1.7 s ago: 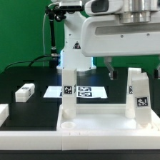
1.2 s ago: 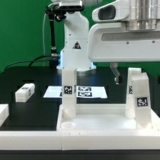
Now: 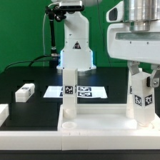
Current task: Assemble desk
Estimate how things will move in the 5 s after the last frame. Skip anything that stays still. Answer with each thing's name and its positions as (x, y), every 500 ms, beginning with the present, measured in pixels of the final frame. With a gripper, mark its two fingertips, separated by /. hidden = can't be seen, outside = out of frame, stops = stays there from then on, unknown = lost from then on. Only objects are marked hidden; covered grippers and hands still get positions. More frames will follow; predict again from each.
white tagged desk leg: (143, 99) (147, 99) (150, 99) (150, 99) (150, 99) (147, 98) (144, 98) (145, 98) (146, 99) stops
white desk top with attached legs: (107, 120) (107, 120) (107, 120) (107, 120) (107, 120) (106, 120) (104, 119) (104, 119) stops
gripper: (140, 83)/(151, 86) (154, 83)/(159, 86) (150, 81)/outside (144, 80)/outside (133, 86)/outside (134, 85)/(158, 87) (138, 86)/(152, 89) (139, 87)/(148, 91) (146, 87)/(148, 90) (138, 84)/(154, 92) (138, 83)/outside

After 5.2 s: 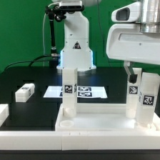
gripper: (136, 83)/outside (131, 88)/outside (141, 89)/(155, 90) (136, 89)/(148, 92) (140, 89)/(145, 92) (140, 88)/(146, 93) (140, 86)/outside (133, 87)/outside (139, 87)/(159, 88) (138, 88)/(152, 90) (136, 88)/(142, 92)

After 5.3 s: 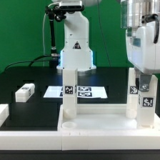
gripper: (141, 87)/(144, 90) (139, 85)/(158, 91) (137, 85)/outside (129, 84)/outside (126, 86)/outside (129, 88)/outside (129, 86)/outside (135, 87)/(156, 88) (138, 87)/(152, 88) (141, 87)/(147, 90) (143, 86)/(149, 90)

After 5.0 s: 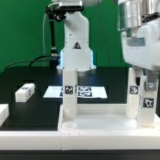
white tagged desk leg: (148, 102) (148, 102) (148, 102) (147, 102) (145, 102) (146, 102) (146, 102) (146, 102) (146, 102) (145, 103) (144, 103)
gripper: (143, 86)/(149, 90) (136, 87)/outside (134, 89)/outside (137, 89)/outside (143, 89)/(155, 91) (152, 90)/(156, 93) (151, 89)/(158, 94) (143, 90)/outside (133, 91)/outside (142, 91)/(156, 93) (145, 91)/(155, 94)

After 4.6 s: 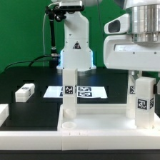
white tagged desk leg: (145, 103) (144, 103) (145, 103) (145, 103) (145, 103) (145, 103) (145, 103) (145, 103) (144, 103) (139, 103) (137, 103)
white desk top with attached legs: (107, 120) (106, 120) (106, 120) (106, 120) (106, 120) (106, 120) (106, 120) (106, 120) (105, 118) (101, 115) (100, 117)
gripper: (142, 91)/(156, 93) (146, 91)/(155, 94) (154, 91)/(155, 95) (149, 89)/outside (145, 89)/outside (135, 94)/outside (143, 94)/(157, 96) (145, 94)/(154, 98) (149, 94)/(150, 98) (144, 94)/(144, 98) (144, 88)/(145, 95)

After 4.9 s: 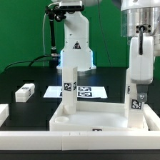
gripper: (145, 92)/(144, 98) (136, 62)/(137, 64) (136, 66)/(138, 68) (118, 57)/(124, 56) (100, 54)/(115, 52) (85, 54)/(109, 51) (33, 53)/(60, 51) (33, 54)/(59, 51) (0, 67)/(24, 63) outside/(23, 65) (1, 81)/(23, 80)

